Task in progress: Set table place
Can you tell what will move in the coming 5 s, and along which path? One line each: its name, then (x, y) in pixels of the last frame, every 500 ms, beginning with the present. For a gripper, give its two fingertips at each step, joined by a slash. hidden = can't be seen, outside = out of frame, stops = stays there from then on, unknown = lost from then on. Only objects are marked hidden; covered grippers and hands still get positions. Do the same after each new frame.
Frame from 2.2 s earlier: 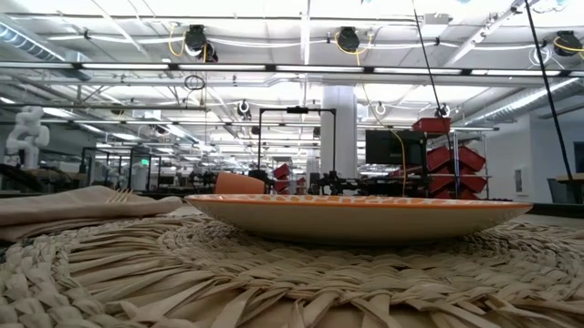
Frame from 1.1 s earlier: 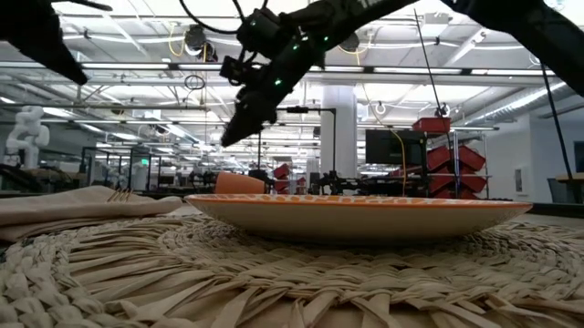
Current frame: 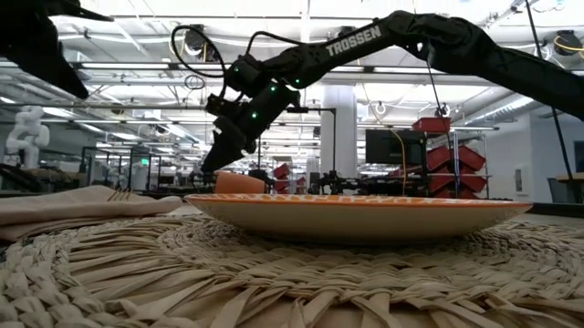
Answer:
robot's left gripper: (86, 99)/(85, 97) (87, 99)/(86, 97) (92, 95)/(91, 93) (102, 61)/(99, 55) (97, 56)/(93, 48) (95, 57)/(90, 49) (95, 57)/(90, 49) (95, 76)/(92, 72) (104, 85)/(109, 81) (126, 131)/(129, 131) (162, 181)/(165, 184)
robot's right gripper: (202, 170)/(208, 170) (206, 192)/(211, 192) (205, 190)/(210, 191) (205, 188)/(211, 190) (210, 209)/(217, 211) (189, 164)/(194, 166) (211, 184)/(219, 189) (160, 132)/(164, 144) (132, 48)/(132, 64) outside outside

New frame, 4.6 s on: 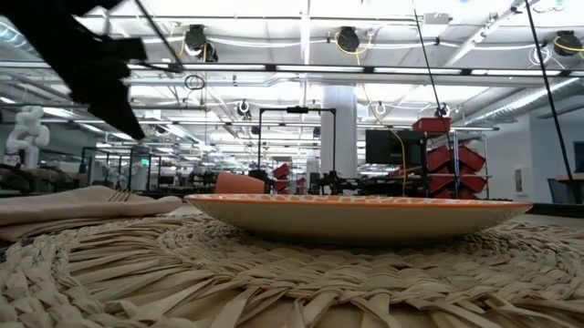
spoon with orange handle: hidden hidden hidden hidden (368, 191) (470, 205) (512, 215) stops
robot's left gripper: (136, 138)/(139, 139) (164, 188)/(167, 191) (184, 213)/(185, 215) (254, 184)/(254, 184) (336, 205)/(336, 205) (430, 156)/(428, 158) (369, 177)/(366, 184) (311, 153)/(313, 155) (233, 171)/(235, 171) (199, 197)/(203, 197) (188, 204)/(190, 206)

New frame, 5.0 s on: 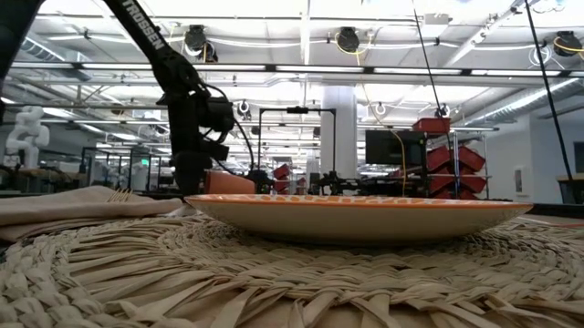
orange cup: (229, 189) (227, 189) (221, 189) (209, 190) (211, 189) (210, 189) (208, 188) (201, 188) (196, 187) stops
robot's left gripper: (188, 204)/(190, 206) (187, 208)/(187, 208) (208, 191)/(208, 192) (201, 197)/(201, 198) (204, 203)/(204, 203) (208, 213)/(208, 213) (229, 211)/(229, 211) (265, 216)/(265, 216) (258, 209)/(258, 209) (296, 186)/(296, 186) (287, 158)/(287, 158)

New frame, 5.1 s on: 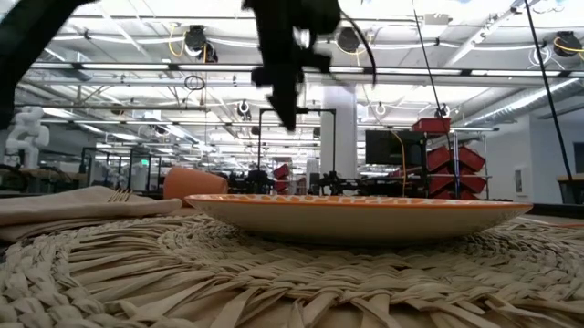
orange cup: (195, 188) (198, 188) (203, 188) (207, 189) (206, 189) (203, 188) (201, 188) stops
robot's left gripper: (288, 133)/(288, 134) outside outside (87, 54)/(86, 53) (91, 49)/(90, 48) (95, 47)/(93, 46) (99, 45)/(97, 44) (99, 45)/(97, 44) (100, 45)/(98, 44) (99, 51)/(97, 50) (104, 59)/(102, 59)
robot's right gripper: outside (403, 70)/(414, 68) (344, 121)/(347, 127) (298, 155)/(300, 159) (291, 194)/(294, 195) (296, 211)/(298, 211) (305, 209)/(305, 209) (296, 200)/(297, 200) (299, 214)/(303, 213) (327, 229)/(327, 229) (323, 214)/(323, 214)

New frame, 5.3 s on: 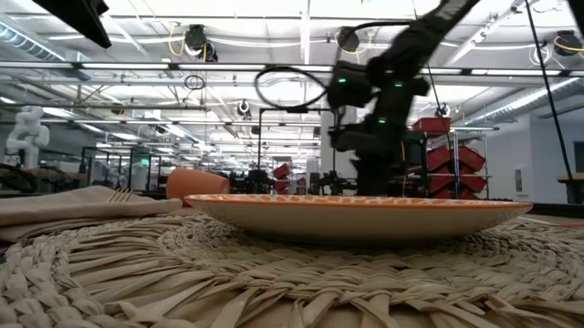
spoon with orange handle: (513, 219) (519, 219) (525, 219) (528, 219) (532, 219) stops
robot's left gripper: (106, 48)/(105, 47) (111, 43)/(110, 42) (113, 41)/(111, 40) (113, 41)/(112, 40) (117, 36)/(115, 35) (119, 34)/(117, 33) (121, 34)/(120, 33) (121, 35)/(119, 33) (124, 36)/(122, 35) (130, 61)/(129, 60) (124, 63)/(122, 63)
robot's right gripper: (362, 216)/(363, 216) (443, 226)/(444, 226) (517, 233)/(517, 233) outside outside outside outside outside outside outside (579, 240)/outside

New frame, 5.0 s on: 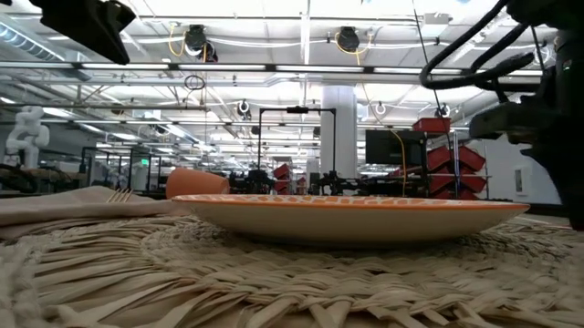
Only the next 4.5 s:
spoon with orange handle: (535, 219) (540, 220) (540, 220) (540, 220) (541, 220) (551, 220) (565, 221) (575, 222) (581, 222) (582, 221)
orange-rimmed plate: (349, 220) (321, 219) stops
woven straw placemat: (297, 271) (281, 271) stops
robot's left gripper: (124, 63)/(122, 63) (127, 59)/(125, 58) (132, 53)/(130, 52) (137, 44)/(135, 43) (137, 44)/(134, 44) (136, 45)/(134, 44) (136, 45)/(133, 44) (130, 43)/(127, 43) (125, 42)/(122, 41) (103, 54)/(100, 53)
robot's right gripper: (579, 240)/outside (543, 213)/(570, 216) (539, 202)/(559, 199) (512, 225)/(527, 221) (525, 231)/(526, 230) (572, 238)/(574, 238) outside outside outside (529, 166)/(547, 166)

